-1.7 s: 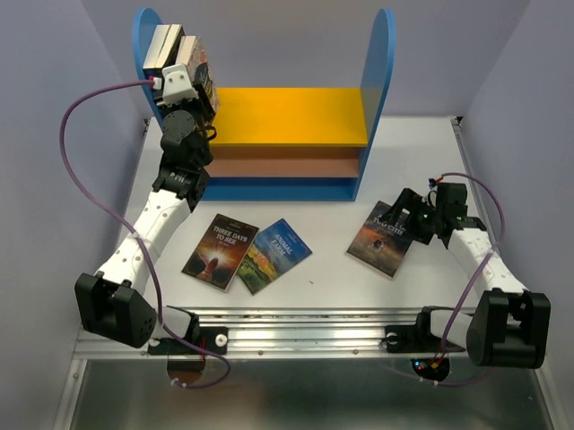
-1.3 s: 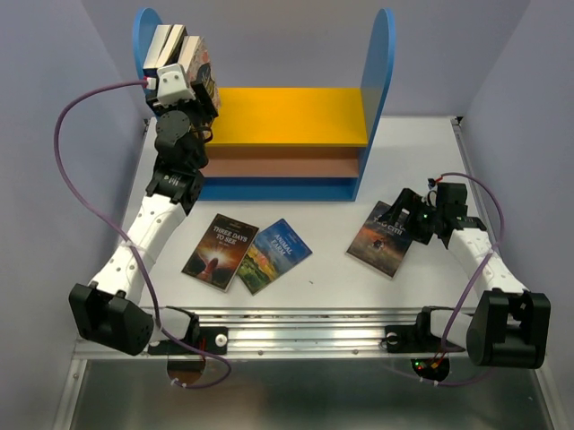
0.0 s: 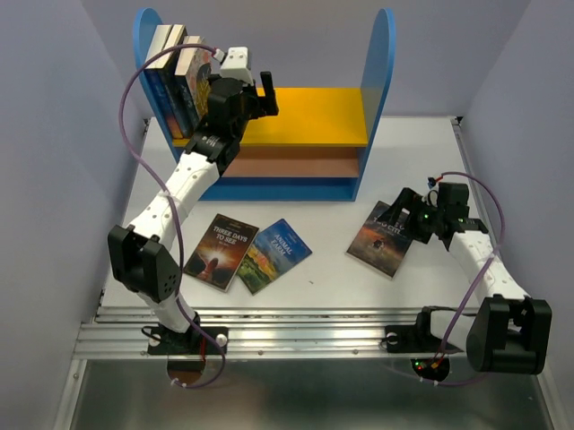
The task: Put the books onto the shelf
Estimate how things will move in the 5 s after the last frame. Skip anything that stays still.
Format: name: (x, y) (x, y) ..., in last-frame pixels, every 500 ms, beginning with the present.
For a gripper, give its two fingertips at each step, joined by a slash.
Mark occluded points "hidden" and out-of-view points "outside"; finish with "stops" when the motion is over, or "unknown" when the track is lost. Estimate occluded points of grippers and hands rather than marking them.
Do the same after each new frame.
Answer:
robot's left gripper: (241, 92)/(274, 91) (204, 89)/(238, 83) (204, 94)/(237, 90) (209, 101)/(241, 100) (217, 90)/(250, 90) (217, 92)/(251, 92) (259, 190)/(283, 197) (294, 226)/(316, 227) (343, 227)/(364, 230) (355, 235)/(370, 240) (360, 237)/(366, 238)
robot's right gripper: (378, 219)/(399, 231) (378, 219)/(400, 231) (380, 219)/(402, 231) (380, 220)/(402, 232) (380, 220)/(402, 232) (384, 219)/(407, 232) (389, 221)/(413, 237) (389, 236)/(413, 253) (389, 235)/(412, 252) (385, 235)/(407, 252) (383, 232)/(404, 249)

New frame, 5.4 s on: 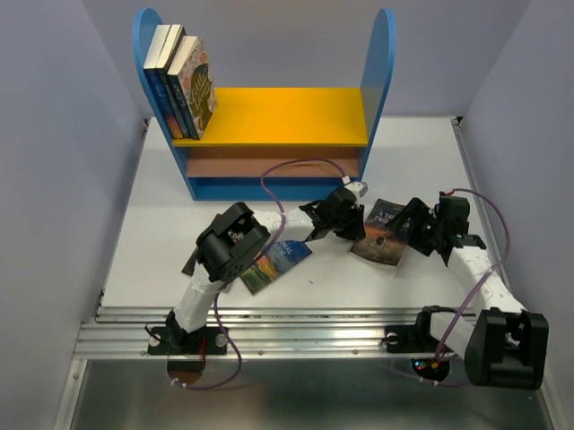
A Tale of Two Cities book: (384, 235) (385, 232) (383, 229) (380, 223) (376, 216) (373, 209) (371, 204) (370, 207) (358, 191) (295, 124) (229, 74)
robot's left gripper: (360, 236)/(365, 237) (360, 235)/(364, 236) (354, 235)/(367, 239) (327, 197)/(349, 205) (321, 200)/(338, 211) (340, 200)/(348, 208) (345, 202)/(348, 206) (352, 204)/(355, 210) (351, 205)/(354, 209) (287, 135)/(294, 138) (228, 93)/(236, 94)
robot's right gripper: (383, 224)/(402, 240) (387, 229)/(394, 235) (388, 231)/(391, 233) (390, 216)/(393, 217) (382, 215)/(383, 213) (381, 216)/(382, 214) (381, 213)/(382, 211) (380, 214)/(381, 212) (378, 212)/(389, 203) (392, 195)/(415, 199) (394, 196)/(418, 201)

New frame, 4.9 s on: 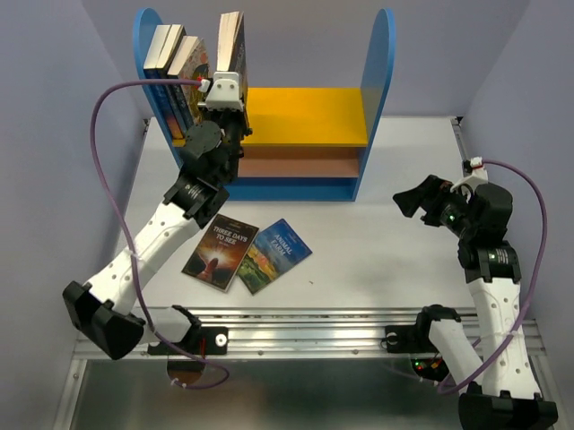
A Tale of Two Cities book: (232, 73) (217, 77) (206, 80) stops
robot's left gripper: (230, 92)/(239, 92) (214, 94)/(222, 94) (198, 93)/(206, 92) (197, 97)/(208, 95) (194, 99)/(210, 96) (186, 93)/(200, 87) (183, 92)/(199, 83) (183, 95)/(200, 83) (177, 96)/(192, 85) (180, 102)/(194, 90) (176, 107)/(196, 92)

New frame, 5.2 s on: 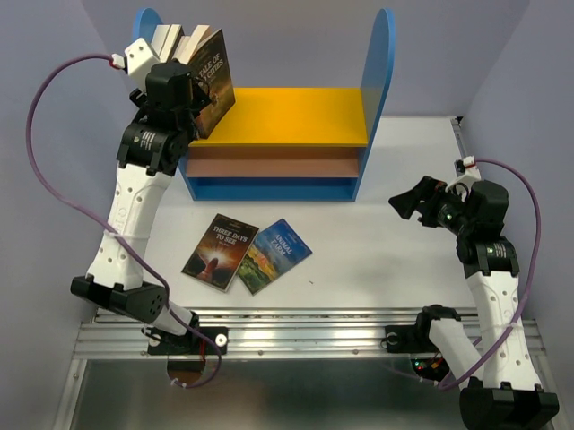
robot's left gripper: (173, 106)/(195, 90) (247, 97)/(281, 92) (245, 73)/(280, 66) (206, 70)/(238, 58) (217, 79)/(250, 70) (226, 78)/(258, 71) (236, 72)/(270, 70) (259, 91)/(290, 98) (256, 194)/(282, 200) (207, 239)/(232, 223) (186, 247)/(204, 226)
robot's right gripper: (389, 199)/(413, 204) (389, 199)/(412, 204) (390, 200)/(413, 205) (391, 198)/(415, 204) (392, 198)/(417, 204) (392, 198)/(417, 204) (391, 199)/(416, 204) (391, 200)/(415, 205) (382, 207)/(404, 208) (324, 260)/(344, 254) (254, 257)/(277, 251)

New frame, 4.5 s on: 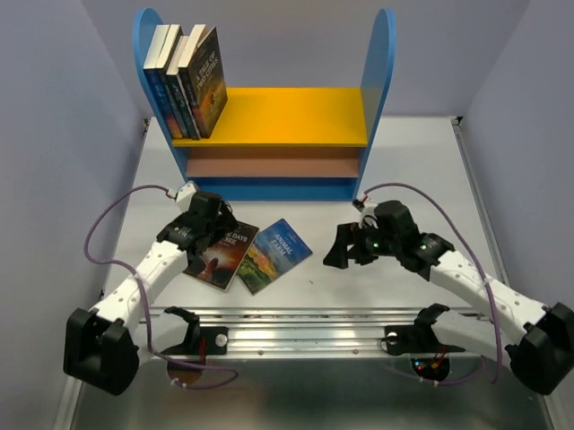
Three Days to See book: (221, 252) (221, 252) (220, 251) (218, 250) (216, 250) (215, 250) (218, 253) (235, 247) (273, 229) (300, 222) (302, 226)
robot's left gripper: (206, 239)/(232, 223) (186, 247)/(204, 226) (190, 241)/(208, 221) (201, 232)/(208, 225) (200, 230)/(202, 228) (201, 230)/(203, 228) (204, 230)/(206, 228) (213, 226)/(226, 214) (233, 196)/(247, 204) (275, 211)/(279, 230) (283, 221)/(284, 226)
robot's right gripper: (323, 260)/(344, 255) (254, 257)/(277, 251) (240, 242)/(265, 244) (226, 234)/(251, 239) (220, 232)/(242, 235) (207, 225)/(225, 228) (230, 236)/(231, 236) (244, 235)/(245, 234) (294, 205)/(296, 204) (309, 206)/(310, 205) (308, 213)/(310, 212)

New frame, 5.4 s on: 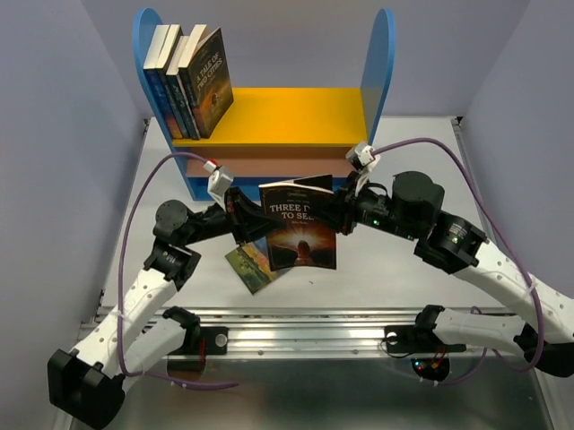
Three Days to See book: (299, 224) (272, 158) (255, 133) (239, 109) (222, 84) (217, 83) (211, 82) (213, 83) (217, 84) (214, 84) (210, 82)
robot's left gripper: (285, 220)/(285, 221) (261, 163)/(262, 164) (242, 94)/(245, 94) (218, 93)/(220, 93) (215, 91)/(217, 91) (205, 90)/(208, 90) (202, 90)/(204, 89) (199, 97)/(210, 95) (200, 104)/(216, 101) (187, 106)/(203, 100) (184, 105)/(200, 95)
robot's right gripper: (306, 208)/(310, 204) (333, 178)/(367, 170) (349, 179)/(386, 176) (352, 177)/(389, 175) (357, 176)/(395, 174) (363, 175)/(401, 174) (361, 175)/(399, 174) (359, 176)/(397, 175) (357, 177)/(395, 175) (352, 179)/(389, 176) (351, 180)/(389, 176)

